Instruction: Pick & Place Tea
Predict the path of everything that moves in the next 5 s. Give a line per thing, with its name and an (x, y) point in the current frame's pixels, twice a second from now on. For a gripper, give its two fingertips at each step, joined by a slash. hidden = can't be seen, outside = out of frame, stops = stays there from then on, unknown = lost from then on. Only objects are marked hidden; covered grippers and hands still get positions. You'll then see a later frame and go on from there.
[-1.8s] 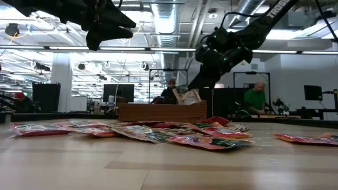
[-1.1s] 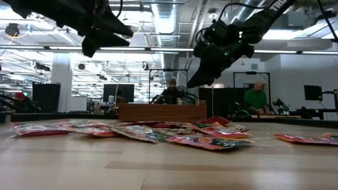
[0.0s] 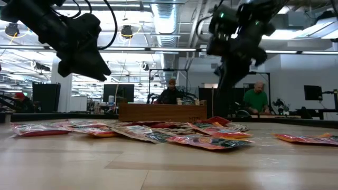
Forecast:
red tea packet: (215, 121) (215, 121) (215, 121) (215, 118) (215, 110) (193, 80) (167, 60) (159, 48) (159, 35) (165, 52) (168, 81)
robot's left gripper: (107, 79)/(111, 74) (114, 71)/(116, 66) (118, 64)/(118, 58) (117, 64)/(118, 58) (117, 64)/(117, 58) (117, 64)/(118, 58) (137, 25)/(138, 17) (153, 29)/(154, 22) (147, 50)/(151, 46) (139, 64)/(143, 62) (132, 66)/(134, 63)
robot's right gripper: (219, 95)/(218, 96) (218, 111)/(216, 111) (219, 114)/(216, 115) (221, 128)/(215, 127) (221, 124)/(220, 124) (198, 80)/(198, 80) (173, 66)/(173, 66) (157, 44)/(157, 44) (162, 31)/(162, 31) (174, 45)/(174, 45) (174, 81)/(174, 81)

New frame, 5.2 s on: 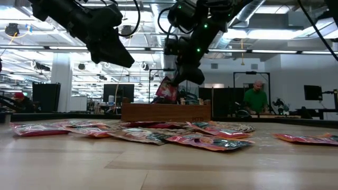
red tea packet: (167, 90) (165, 96) (167, 102) (167, 106) (167, 108) stops
robot's left gripper: (132, 65)/(134, 62) (132, 65)/(134, 62) (133, 65)/(135, 61) (133, 65)/(135, 61) (131, 66)/(133, 63) (143, 60)/(143, 53) (152, 71)/(153, 66) (143, 83)/(143, 79) (140, 86)/(140, 82) stops
robot's right gripper: (173, 85)/(173, 85) (172, 91)/(172, 91) (173, 97)/(173, 97) (173, 97)/(172, 93) (176, 76)/(174, 72) (207, 51)/(203, 50) (206, 67)/(204, 67) (197, 86)/(195, 91) (196, 110)/(192, 110) (196, 126)/(190, 121) (193, 129)/(187, 124)

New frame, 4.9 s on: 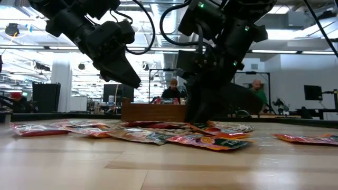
red tea packet: (166, 126) (166, 126) (162, 125) (167, 119) (173, 110) (182, 94) hidden hidden hidden hidden hidden
robot's left gripper: (140, 86)/(140, 82) (140, 86)/(140, 82) (140, 86)/(140, 82) (140, 86)/(140, 82) (140, 86)/(140, 82) (147, 77)/(148, 72) (161, 49)/(160, 40) outside outside outside outside
robot's right gripper: (193, 129)/(187, 124) (192, 128)/(186, 123) (187, 124)/(182, 119) (184, 121)/(184, 121) (198, 106)/(198, 106) (196, 77)/(196, 77) (202, 45)/(202, 45) outside outside outside outside

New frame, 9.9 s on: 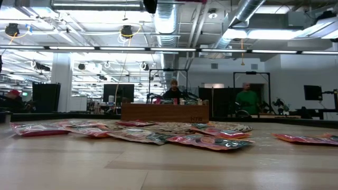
red tea packet: (191, 0) (190, 0) (194, 0) (185, 29) (169, 77) (168, 84) (168, 90) (170, 94) stops
robot's left gripper: outside outside outside (165, 1)/outside (141, 10)/outside (138, 31)/(135, 23) (141, 25)/(138, 16) stops
robot's right gripper: outside outside outside (191, 18)/(191, 18) (174, 67)/(174, 67) (173, 80)/(173, 80) (173, 85)/(173, 85) (176, 91)/(176, 91) (178, 89)/(178, 89) stops

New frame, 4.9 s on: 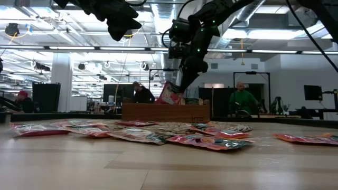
red tea packet: (169, 96) (170, 94) (171, 86) (173, 84) (169, 88) (167, 91) (166, 102) (166, 109) stops
robot's left gripper: (141, 25)/(138, 16) (141, 25)/(138, 16) (141, 25)/(138, 16) (142, 24)/(139, 15) (141, 27)/(137, 18) (141, 27)/(138, 18) (141, 27)/(138, 18) (140, 28)/(137, 18) (130, 70)/(130, 65) (79, 85)/(78, 81) (73, 89)/(69, 87)
robot's right gripper: (180, 91)/(180, 91) (181, 89)/(181, 89) (181, 84)/(181, 84) (184, 82)/(184, 82) (175, 88)/(175, 88) (177, 86)/(177, 86) (175, 85)/(175, 85) (178, 84)/(178, 84) (180, 45)/(179, 47) (200, 44)/(198, 46) (205, 47)/(202, 49)

